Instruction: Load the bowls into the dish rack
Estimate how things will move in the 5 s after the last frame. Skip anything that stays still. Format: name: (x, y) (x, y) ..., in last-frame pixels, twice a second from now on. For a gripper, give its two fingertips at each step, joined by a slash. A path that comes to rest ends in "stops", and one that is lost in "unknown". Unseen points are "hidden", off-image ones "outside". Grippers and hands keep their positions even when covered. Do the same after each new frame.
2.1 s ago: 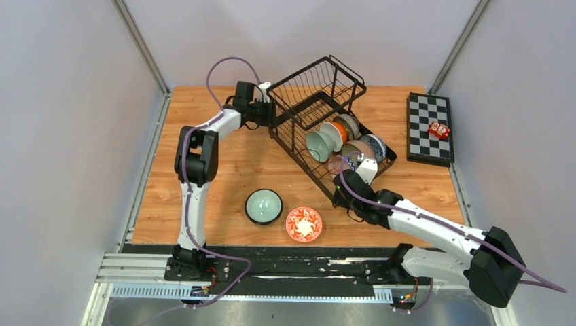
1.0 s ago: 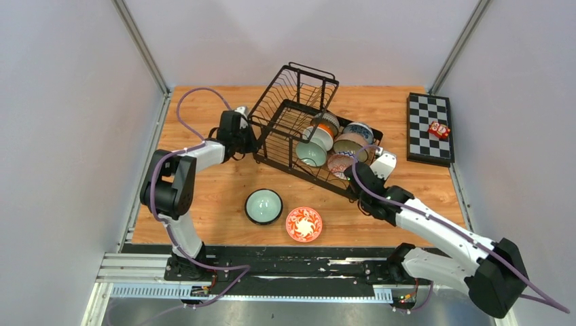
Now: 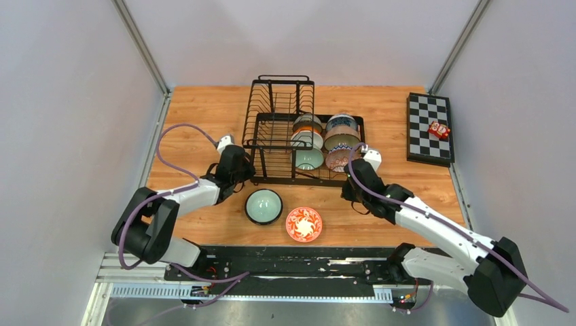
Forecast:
robot's left gripper: (252, 167)/(253, 166) (254, 170)/(255, 169) (260, 175)/(261, 175) (268, 171)/(269, 170) (276, 176)/(284, 176) (263, 174)/(280, 174) (235, 161)/(253, 156) (239, 139)/(254, 132) (248, 120)/(261, 116) (256, 125)/(264, 124) (260, 125)/(264, 125)
robot's right gripper: (344, 187)/(345, 187) (343, 185)/(343, 185) (350, 181)/(350, 181) (355, 171)/(355, 171) (359, 161)/(359, 161) (362, 150)/(362, 150) (358, 156)/(359, 157) (349, 164)/(355, 166) (344, 171)/(350, 173) (340, 172)/(345, 174) (339, 173)/(342, 175)

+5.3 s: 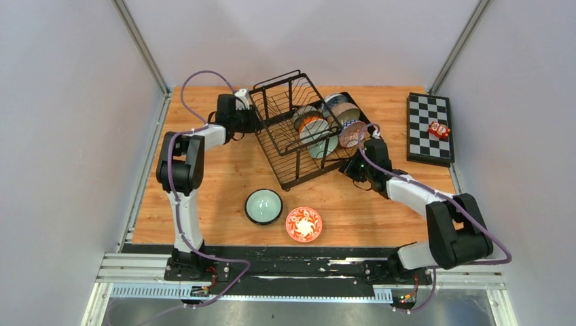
robot's left gripper: (260, 126)/(264, 126) (255, 134)/(259, 134) (263, 140)/(263, 140) (251, 132)/(258, 132) (241, 122)/(255, 121) (250, 118)/(261, 119) (252, 122)/(262, 123) (258, 128)/(261, 128) (259, 130)/(261, 130) (257, 142)/(259, 143) (259, 158)/(261, 158)
robot's right gripper: (340, 169)/(340, 169) (342, 167)/(342, 167) (339, 160)/(339, 161) (338, 158)/(338, 158) (337, 152)/(338, 152) (336, 147)/(336, 147) (338, 148)/(338, 148) (341, 150)/(341, 150) (342, 156)/(342, 156) (341, 153)/(341, 153) (343, 142)/(343, 142)

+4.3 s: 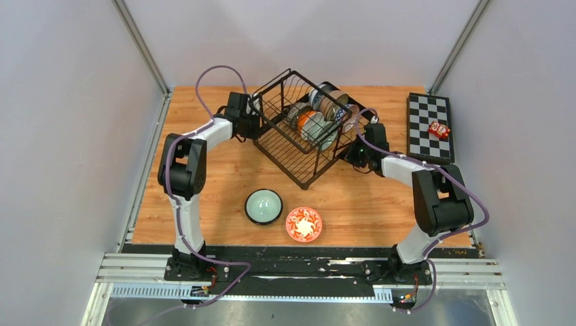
black wire dish rack with bowls: (306, 126) (305, 130) (306, 135) (315, 135) stops
robot's left gripper: (258, 135)/(260, 135) (256, 151)/(258, 150) (264, 165)/(266, 165) (275, 167)/(276, 167) (277, 167)/(278, 167) (275, 159)/(285, 157) (260, 157)/(276, 155) (249, 172)/(267, 171) (250, 187)/(267, 188) (253, 194)/(270, 195) (255, 197)/(271, 199)
robot's right gripper: (341, 157)/(341, 157) (341, 147)/(341, 147) (345, 140)/(346, 140) (373, 133)/(374, 134) (379, 150)/(386, 153) (365, 182)/(374, 185) (337, 204)/(349, 205) (321, 215)/(335, 213) (311, 220)/(323, 217) (312, 222)/(319, 220) (314, 219)/(315, 218)

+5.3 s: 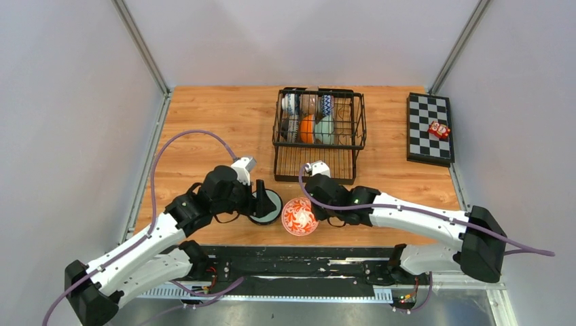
orange and white patterned bowl: (301, 216) (301, 213) (300, 210) (298, 207) (294, 203) (290, 198) (288, 196) (286, 194) stops
robot's left gripper: (261, 203)/(276, 207) (274, 206)/(289, 210) (285, 204)/(296, 205) (288, 204)/(289, 204) (286, 204)/(286, 204) (282, 195)/(283, 195) (283, 192)/(283, 192) (283, 190)/(283, 190) (283, 189)/(283, 189) stops
robot's right gripper: (313, 209)/(314, 209) (313, 204)/(314, 204) (313, 196)/(314, 196) (313, 195)/(314, 194) (308, 196)/(323, 188) (305, 204)/(327, 190) (299, 203)/(319, 189) (288, 203)/(308, 188) (281, 201)/(299, 185) stops

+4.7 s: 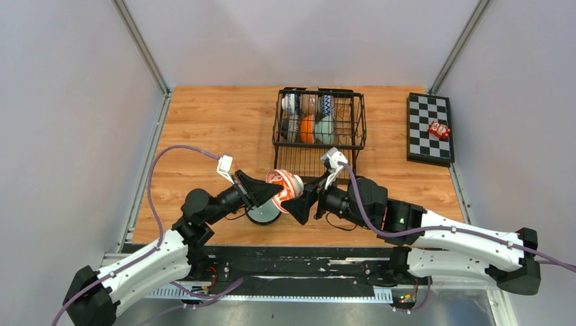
orange and white patterned bowl: (284, 190) (284, 191) (285, 190) (286, 193) (285, 190) (287, 189) (287, 189) (287, 188) (285, 189) (284, 190) (289, 177)
robot's left gripper: (282, 185)/(282, 185) (281, 185)/(281, 185) (281, 184)/(281, 184) (278, 180)/(282, 183) (280, 182)/(281, 183) (282, 182)/(282, 182) (282, 180)/(282, 181) (282, 180)/(282, 180) (281, 178)/(281, 178) (279, 175)/(283, 178) (272, 169)/(280, 175)

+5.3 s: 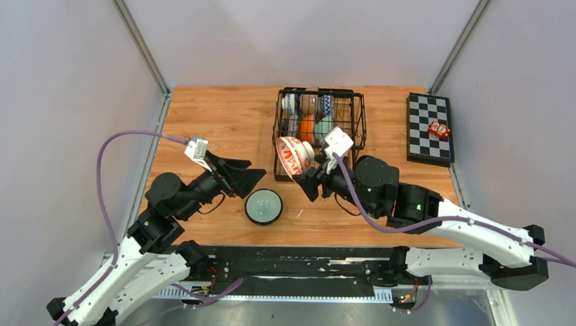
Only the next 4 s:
orange and white patterned bowl: (294, 158) (296, 132) (298, 123) (300, 128) (300, 128) (298, 125) stops
robot's left gripper: (251, 161)/(265, 169) (230, 166)/(248, 175) (223, 173)/(242, 184) (226, 179)/(245, 190) (226, 180)/(245, 191) (226, 180)/(245, 191) (225, 179)/(245, 191) (226, 179)/(245, 189) (235, 183)/(253, 189)
robot's right gripper: (294, 174)/(311, 158) (297, 149)/(314, 131) (303, 138)/(312, 120) (307, 140)/(310, 120) (306, 143)/(308, 124) (306, 144)/(308, 124) (306, 147)/(309, 121) (305, 148)/(314, 121) (315, 163)/(333, 139)

